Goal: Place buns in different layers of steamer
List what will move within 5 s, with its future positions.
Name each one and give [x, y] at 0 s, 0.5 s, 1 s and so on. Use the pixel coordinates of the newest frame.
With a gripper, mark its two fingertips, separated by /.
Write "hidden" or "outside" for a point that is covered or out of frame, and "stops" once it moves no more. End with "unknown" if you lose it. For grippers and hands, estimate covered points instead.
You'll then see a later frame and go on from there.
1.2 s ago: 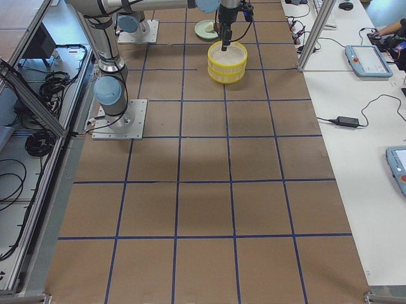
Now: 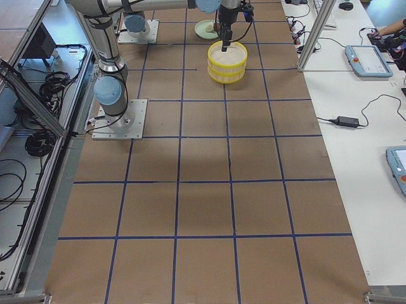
yellow steamer layer: [227, 58] [227, 58] [227, 58] [227, 58] [227, 57] [227, 56] [227, 55] [228, 61] [229, 68] [229, 66] [228, 60]
black gripper: [224, 52]/[224, 49] [226, 60]/[226, 56] [228, 67]/[228, 63] [228, 73]/[228, 69] [228, 70]/[228, 67] [228, 67]/[228, 65] [229, 66]/[229, 64] [233, 73]/[233, 71] [236, 80]/[236, 78] [234, 77]/[234, 75] [231, 71]/[231, 69]

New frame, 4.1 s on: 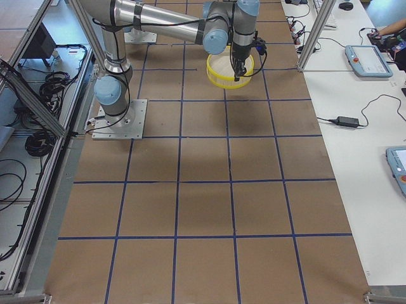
yellow steamer layer: [230, 70] [229, 64] [228, 58] [227, 53] [227, 54] [227, 56] stops
black gripper: [237, 81]/[237, 79] [233, 75]/[233, 74] [230, 70]/[230, 68] [227, 64]/[227, 62] [227, 65]/[227, 64] [228, 67]/[228, 65] [228, 68]/[228, 66] [228, 67]/[228, 65] [227, 68]/[227, 66] [227, 69]/[227, 67] [230, 67]/[230, 63]

